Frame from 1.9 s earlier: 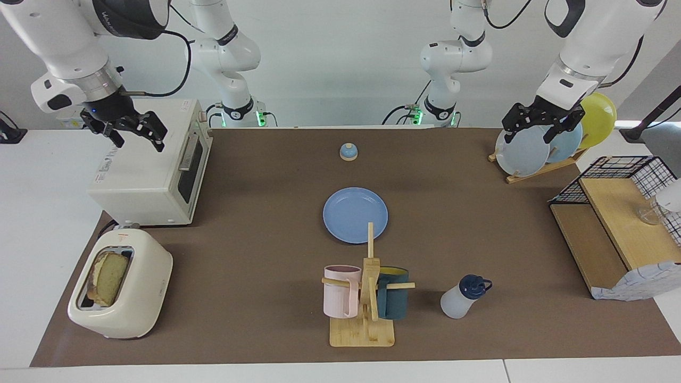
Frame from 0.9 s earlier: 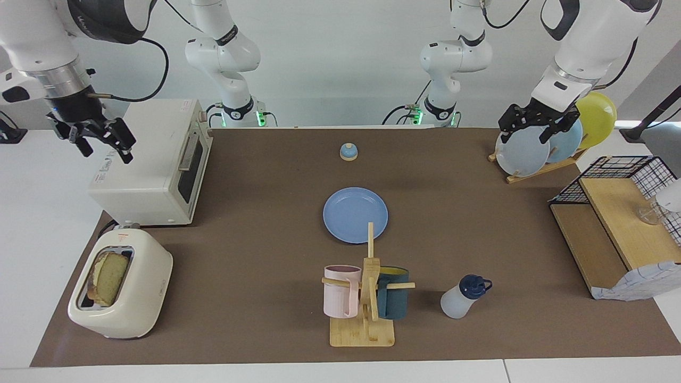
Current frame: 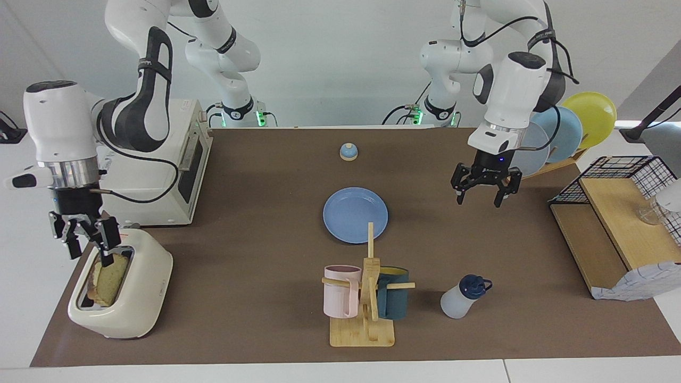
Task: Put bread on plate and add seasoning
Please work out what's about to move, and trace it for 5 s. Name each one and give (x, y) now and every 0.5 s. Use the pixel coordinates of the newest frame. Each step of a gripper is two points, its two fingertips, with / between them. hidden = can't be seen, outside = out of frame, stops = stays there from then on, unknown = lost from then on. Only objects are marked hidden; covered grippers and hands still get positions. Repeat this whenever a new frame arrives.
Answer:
slice of bread: (107, 278) (107, 278) (106, 278) (110, 266) (161, 223) (237, 209) (321, 203) (356, 203) (363, 199) (351, 204) (347, 206)
seasoning bottle with blue cap: (464, 297) (464, 297) (464, 297) (464, 297) (464, 297) (464, 297) (464, 297) (464, 297) (464, 297) (469, 298) (485, 297)
robot's left gripper: (464, 202)/(499, 205) (448, 238)/(481, 241) (436, 260)/(468, 262) (437, 277)/(469, 276) (440, 291)/(473, 289) (444, 297)/(477, 295) (445, 298)/(478, 295) (448, 299)/(481, 295) (449, 300)/(480, 295) (459, 303)/(477, 300) (475, 304)/(491, 301)
robot's right gripper: (77, 258)/(108, 265) (91, 268)/(118, 273) (99, 268)/(124, 270) (108, 251)/(113, 251) (152, 206)/(156, 206) (226, 198)/(230, 197) (317, 191)/(320, 191) (354, 192)/(357, 191) (362, 188)/(365, 188) (338, 197)/(341, 197) (329, 197)/(341, 196)

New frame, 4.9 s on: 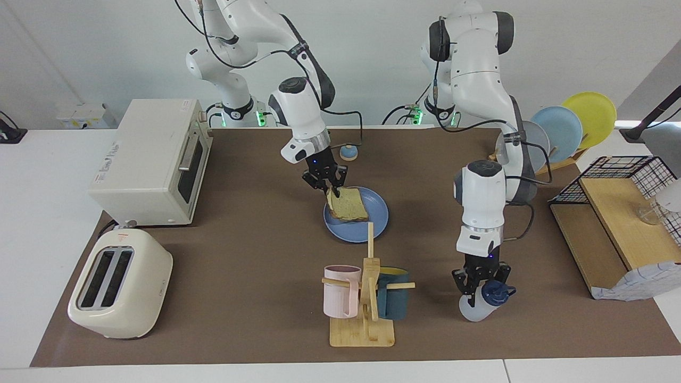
seasoning bottle with blue cap: (484, 301) (490, 276) (465, 214) (441, 164) (420, 152) (418, 151) (415, 150) stops
robot's left gripper: (475, 305)/(491, 302) (481, 276)/(500, 278) (459, 209)/(475, 218) (441, 161)/(449, 172) (418, 149)/(424, 161) (419, 149)/(424, 160) (415, 147)/(421, 159) stops
robot's right gripper: (331, 198)/(339, 197) (319, 196)/(346, 194) (311, 187)/(341, 186) (324, 155)/(352, 154) (366, 122)/(390, 116) (382, 123)/(395, 121) (392, 132)/(403, 130) (397, 131)/(399, 131) (394, 133)/(397, 133) (388, 138)/(389, 138) (358, 148)/(380, 147)

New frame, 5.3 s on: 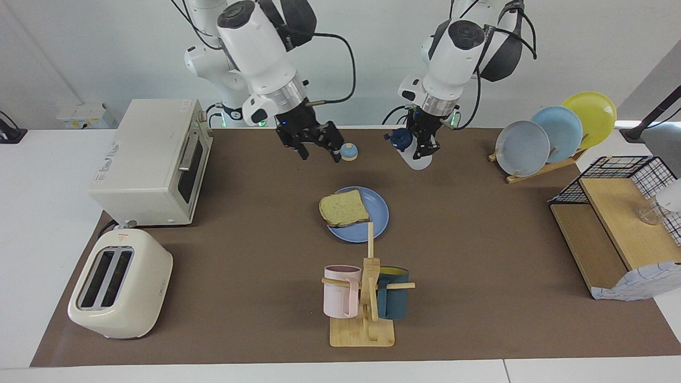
seasoning bottle with blue cap: (412, 150) (402, 153) (399, 162) (397, 176) (395, 190) (400, 197) (390, 200) (390, 203) (396, 207) (393, 206) (370, 194)
robot's left gripper: (412, 147)/(418, 158) (404, 150)/(410, 160) (403, 159)/(408, 168) (403, 176)/(406, 184) (405, 188)/(405, 196) (408, 196)/(406, 204) (401, 198)/(395, 205) (383, 191)/(377, 197) (412, 207)/(408, 215) (400, 204)/(395, 211) (377, 190)/(371, 196)
robot's right gripper: (303, 159)/(333, 162) (193, 142)/(226, 149) (148, 142)/(182, 148) (138, 144)/(173, 150) (130, 142)/(165, 147) (122, 143)/(157, 147) stops

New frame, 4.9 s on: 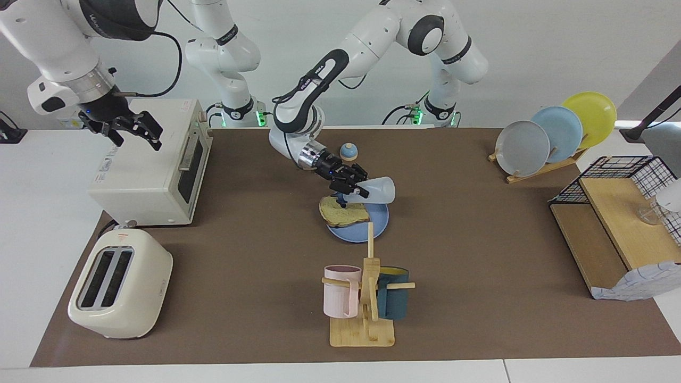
seasoning bottle with blue cap: (367, 191) (387, 206) (399, 216) (374, 190) (404, 166) (443, 174) (464, 211) (464, 251) (457, 278) (454, 285) (458, 290)
robot's left gripper: (376, 190)/(370, 196) (397, 204)/(392, 211) (409, 213)/(405, 221) (383, 189)/(379, 195) (409, 159)/(416, 164) (445, 171)/(461, 177) (465, 214)/(483, 219) (457, 258)/(475, 260) (448, 287)/(464, 289) (448, 287)/(467, 291) (440, 283)/(474, 289)

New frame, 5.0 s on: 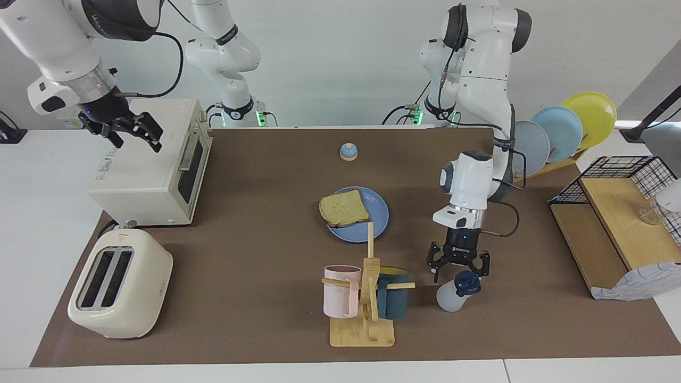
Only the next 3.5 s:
robot's left gripper: (440, 283)/(474, 289) (442, 283)/(477, 289) (441, 260)/(474, 266) (425, 185)/(459, 192) (455, 133)/(493, 140) (468, 128)/(506, 134) (503, 125)/(541, 127) (502, 142)/(538, 144)

